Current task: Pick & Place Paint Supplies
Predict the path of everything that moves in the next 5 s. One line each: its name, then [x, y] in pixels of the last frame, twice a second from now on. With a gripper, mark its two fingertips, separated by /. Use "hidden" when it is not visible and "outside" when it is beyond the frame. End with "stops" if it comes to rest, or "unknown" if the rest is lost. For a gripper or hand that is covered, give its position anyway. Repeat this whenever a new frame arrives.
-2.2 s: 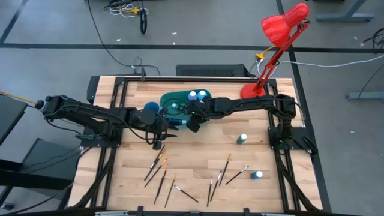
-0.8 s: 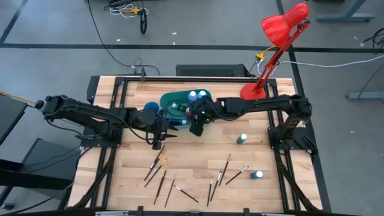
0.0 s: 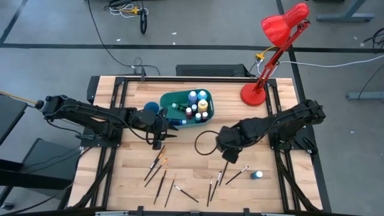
teal-green paint bottle: hidden hidden hidden hidden [230, 145] [231, 146] [226, 147] [219, 145] [210, 149] [197, 158] [189, 165]
robot's left gripper: [178, 130]/[177, 136] [178, 131]/[177, 137] [177, 131]/[176, 137] [177, 131]/[176, 137] [177, 131]/[176, 137] [177, 131]/[176, 137] [178, 130]/[177, 136] [178, 130]/[177, 136] [178, 129]/[177, 135] [180, 138]/[179, 143] [184, 160]/[180, 164]
robot's right gripper: [232, 148]/[236, 141] [240, 140]/[244, 134] [242, 136]/[246, 131] [243, 137]/[247, 132] [232, 137]/[235, 131] [241, 142]/[240, 136] [237, 145]/[235, 139] [227, 146]/[224, 140] [216, 147]/[215, 140] [200, 148]/[201, 142] [199, 147]/[199, 143]

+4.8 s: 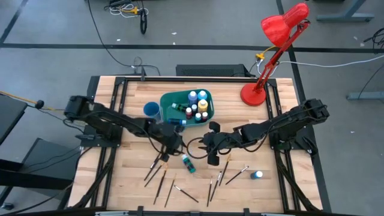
teal-green paint bottle: [188, 164] [189, 168] [190, 168] [189, 165] hidden hidden hidden hidden hidden [193, 121] [193, 121]
green plastic bin: [187, 109] [187, 109] [187, 109] [187, 109] [187, 109] [187, 109] [187, 109] [188, 108] [191, 108] [195, 107] [195, 107]
robot's left gripper: [187, 150]/[184, 155] [184, 162]/[180, 167] [185, 161]/[182, 165] [186, 158]/[182, 164] [184, 154]/[181, 158] [183, 118]/[180, 121] [186, 108]/[181, 109] [187, 113]/[182, 113] [191, 115]/[186, 115] [194, 108]/[191, 111] [180, 116]/[179, 122]
robot's right gripper: [198, 147]/[199, 142] [199, 147]/[200, 143] [200, 147]/[200, 143] [200, 147]/[200, 143] [200, 147]/[200, 143] [203, 137]/[203, 133] [211, 135]/[212, 131] [210, 135]/[211, 131] [210, 135]/[211, 131] [204, 138]/[205, 134] [203, 148]/[204, 141]

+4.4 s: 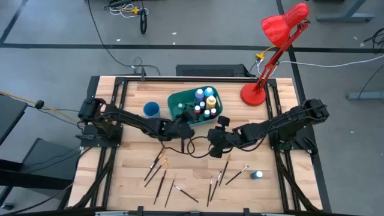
blue paint bottle: [257, 175] [257, 175] [257, 175] [257, 175] [257, 175] [257, 175] [256, 172] [255, 170] [253, 166] [236, 141] hidden
robot's left gripper: [194, 109]/[191, 112] [183, 111]/[183, 117] [172, 124]/[171, 131] [173, 127]/[172, 133] [174, 128]/[173, 134] [179, 127]/[179, 134] stops
robot's right gripper: [207, 137]/[208, 133] [202, 145]/[202, 139] [223, 167]/[222, 159] [241, 175]/[239, 167] [246, 177]/[246, 169] [251, 180]/[250, 172] [252, 174]/[250, 167] [248, 172]/[247, 165] [242, 164]/[242, 161] [231, 129]/[232, 128] [196, 110]/[198, 108]

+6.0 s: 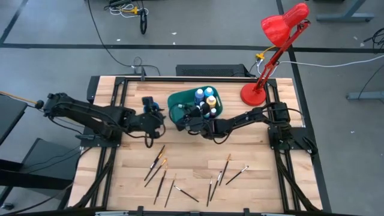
robot's left gripper: [165, 110]/[166, 116] [157, 103]/[159, 109] [157, 103]/[159, 110] [157, 104]/[159, 111] [157, 106]/[159, 112] [157, 106]/[159, 112] [159, 115]/[160, 122] [158, 135]/[159, 141] [158, 146]/[160, 151] [161, 151]/[163, 156] [162, 150]/[162, 155]
robot's right gripper: [182, 107]/[185, 105] [183, 108]/[186, 106] [183, 100]/[185, 99] [184, 101]/[186, 99] [187, 104]/[187, 103] [185, 105]/[186, 105] [184, 110]/[184, 110] [191, 125]/[191, 124] [188, 135]/[188, 134] [187, 128]/[190, 122] [187, 122]/[191, 115]

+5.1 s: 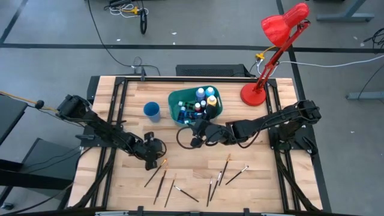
large orange-bristled paintbrush: hidden hidden hidden hidden hidden hidden [146, 110] [150, 111] [154, 105] [154, 102] [154, 105]
robot's left gripper: [161, 150]/[162, 155] [163, 152]/[163, 158] [158, 152]/[158, 158] [159, 154]/[160, 159] [160, 153]/[161, 156] [167, 149]/[167, 149] [156, 113]/[157, 114] [150, 107]/[151, 107] [160, 98]/[160, 99] [159, 96]/[159, 97] [160, 101]/[161, 102]

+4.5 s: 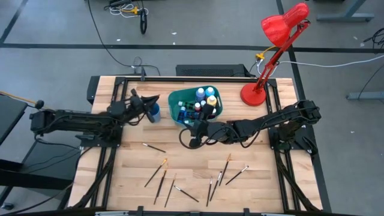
large orange-bristled paintbrush: [154, 102] [154, 105] [154, 108] stops
thin black paintbrush: [154, 148] [154, 148] [154, 148] [154, 148] [154, 148] [154, 148] [154, 148] [154, 147] [156, 152] [157, 163] [157, 163]
robot's left gripper: [159, 96]/[159, 97] [160, 101]/[161, 102] [160, 101]/[162, 103] [158, 93]/[162, 98] [163, 117]/[164, 123] [150, 139]/[150, 144] [145, 141]/[145, 146] [145, 145]/[145, 148] [150, 149]/[150, 150] [155, 157]/[154, 160] [159, 161]/[159, 166]
robot's right gripper: [183, 123]/[186, 114] [183, 123]/[186, 115] [183, 123]/[186, 115] [183, 123]/[186, 115] [184, 124]/[187, 116] [183, 127]/[186, 118] [183, 127]/[186, 118] [183, 127]/[186, 118] [183, 127]/[186, 118] [180, 142]/[181, 133] [178, 134]/[180, 125]

